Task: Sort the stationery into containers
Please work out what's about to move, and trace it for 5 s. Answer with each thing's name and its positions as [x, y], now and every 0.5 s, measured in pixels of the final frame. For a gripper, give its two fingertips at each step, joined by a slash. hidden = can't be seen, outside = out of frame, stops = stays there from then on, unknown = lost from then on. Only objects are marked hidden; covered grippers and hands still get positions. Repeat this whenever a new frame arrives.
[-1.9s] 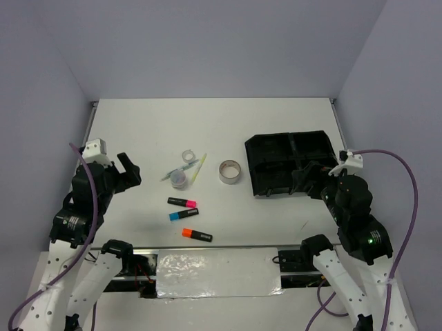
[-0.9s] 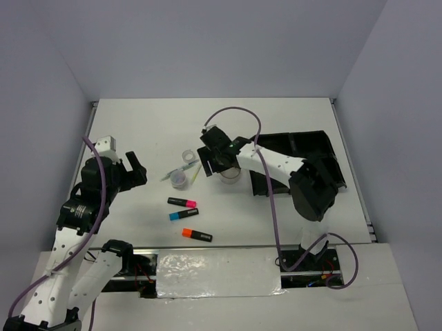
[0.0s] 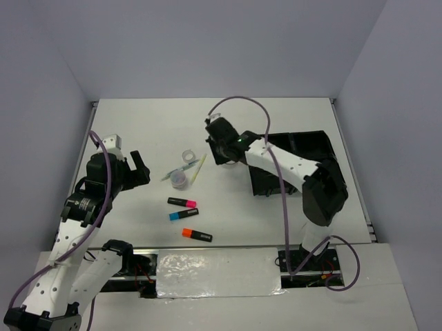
large tape roll: [230, 154] [263, 140] [270, 147] [270, 152] [268, 150] hidden hidden hidden [262, 154] stops
small clear tape roll: [189, 156] [189, 156] [189, 156] [189, 156] [189, 156] [189, 156] [189, 156] [189, 156] [214, 133] [276, 146] [284, 152]
robot's right gripper: [219, 157]/[220, 157] [258, 131]/[259, 131] [267, 144]/[269, 144] [260, 145]/[273, 145] [214, 138]/[236, 133] [193, 147]/[207, 144] [187, 151]/[199, 147] [193, 154]/[194, 154] [223, 127]/[224, 127] [285, 144]/[288, 144] [273, 143]/[289, 146]

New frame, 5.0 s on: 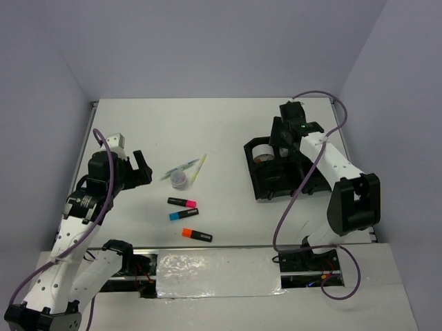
clear jar of paper clips: [179, 179] [179, 179] [179, 179] [179, 179] [208, 160] [287, 139] [302, 141] [305, 149] stops
yellow pen: [198, 169] [198, 169] [198, 169] [198, 169] [200, 169] [202, 170] [202, 170] [202, 170] [202, 170] [204, 170] [231, 172]
robot's right gripper: [273, 143]/[289, 146] [185, 163]/[206, 154] [165, 178]/[183, 166] [171, 182]/[185, 173] [182, 182]/[195, 174] [287, 130]/[302, 135] [298, 134]/[312, 139] [299, 134]/[318, 142] [202, 147]/[218, 144] [199, 160]/[211, 159] [210, 166]/[210, 166]

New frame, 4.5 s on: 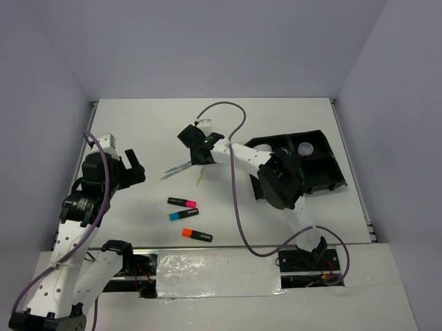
yellow pen: [202, 170] [229, 171] [256, 173] [274, 176] [276, 182] [281, 183] hidden hidden [281, 183] stops
robot's left gripper: [118, 175]/[143, 168] [118, 174]/[143, 168] [119, 174]/[144, 168] [120, 174]/[145, 167] [120, 174]/[145, 167] [121, 173]/[145, 167] [114, 175]/[139, 167] [116, 175]/[140, 167] [140, 150]/[163, 149] [168, 151]/[180, 155] [175, 159]/[184, 164]
robot's right gripper: [199, 160]/[211, 159] [209, 166]/[209, 166] [242, 156]/[242, 156] [283, 173]/[283, 173] [279, 169]/[286, 174] [250, 161]/[265, 167] [184, 150]/[199, 147] [197, 160]/[208, 162] [213, 126]/[231, 130] [262, 177]/[280, 175] [265, 189]/[282, 184]

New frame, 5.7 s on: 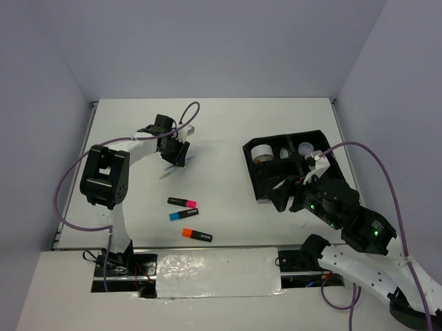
light blue pen: [180, 163] [180, 162] [180, 161] [180, 161] [180, 161] [180, 160] [181, 158] [188, 156] [224, 151] [277, 162] [277, 171]
pale green pen: [175, 170] [174, 169] [174, 169] [174, 169] [175, 170] [179, 174] [181, 177] [179, 175] [178, 174] hidden hidden
robot's left gripper: [177, 162]/[184, 166] [177, 161]/[185, 165] [172, 156]/[183, 161] [172, 152]/[181, 156] [175, 156]/[183, 160] [176, 158]/[182, 162] [181, 159]/[182, 159] [188, 156]/[188, 156] [224, 152]/[224, 152] [277, 160]/[277, 161] [274, 160]/[284, 169]
robot's right gripper: [265, 190]/[281, 185] [264, 190]/[281, 185] [263, 190]/[279, 185] [259, 191]/[276, 186] [259, 191]/[275, 185] [258, 191]/[275, 185] [259, 192]/[275, 186] [262, 191]/[278, 185] [268, 188]/[285, 184] [281, 186]/[298, 183] [282, 186]/[299, 183]

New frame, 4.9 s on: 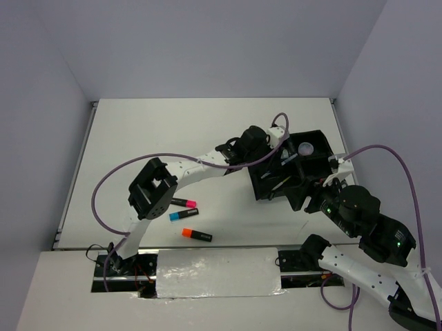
light blue pen: [279, 166] [274, 183] stops
pale green pen: hidden hidden [178, 174] [178, 175] [183, 174] [213, 165] [278, 153] [276, 171] [274, 179] stops
robot's left gripper: [276, 162]/[281, 167] [247, 137]/[263, 154] [171, 150]/[189, 162] [175, 164]/[188, 173] [186, 169]/[186, 169] [220, 159]/[220, 159] [286, 147]/[286, 147] [280, 163]/[290, 174] [220, 132]/[244, 137] [95, 182]/[118, 165] [102, 178]/[128, 167]
robot's right gripper: [282, 186]/[300, 184] [281, 187]/[299, 183] [277, 192]/[294, 186] [275, 195]/[291, 188] [274, 194]/[290, 188] [280, 190]/[297, 185] [280, 187]/[298, 183] [282, 186]/[301, 182] [257, 184]/[275, 177] [178, 201]/[191, 186] [173, 202]/[181, 191]

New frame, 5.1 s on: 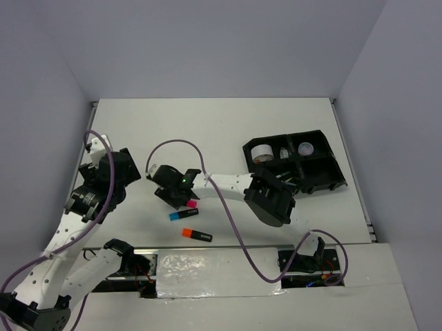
pink-capped black highlighter: [182, 202] [221, 179] [294, 143] [321, 161] hidden [317, 177] stops
orange-capped black highlighter: [197, 235] [197, 235] [197, 235] [197, 235] [197, 235] [197, 235] [197, 235] [240, 210] [301, 175] [323, 166] hidden
robot's left gripper: [103, 178]/[129, 167] [102, 178]/[129, 167] [111, 175]/[138, 167] [115, 174]/[142, 167] [104, 178]/[130, 166] [98, 179]/[124, 166] [102, 178]/[127, 166] [103, 178]/[128, 166] [108, 176]/[134, 166] [111, 176]/[137, 167] [105, 176]/[131, 165]
robot's right gripper: [176, 202]/[183, 193] [191, 193]/[196, 188] [303, 137]/[309, 140] [319, 155]/[328, 163] [248, 158]/[268, 155] [197, 238]/[205, 217] [195, 238]/[200, 222] [205, 225]/[208, 218] [325, 144]/[331, 149] [318, 157]/[330, 168] [230, 159]/[249, 150]

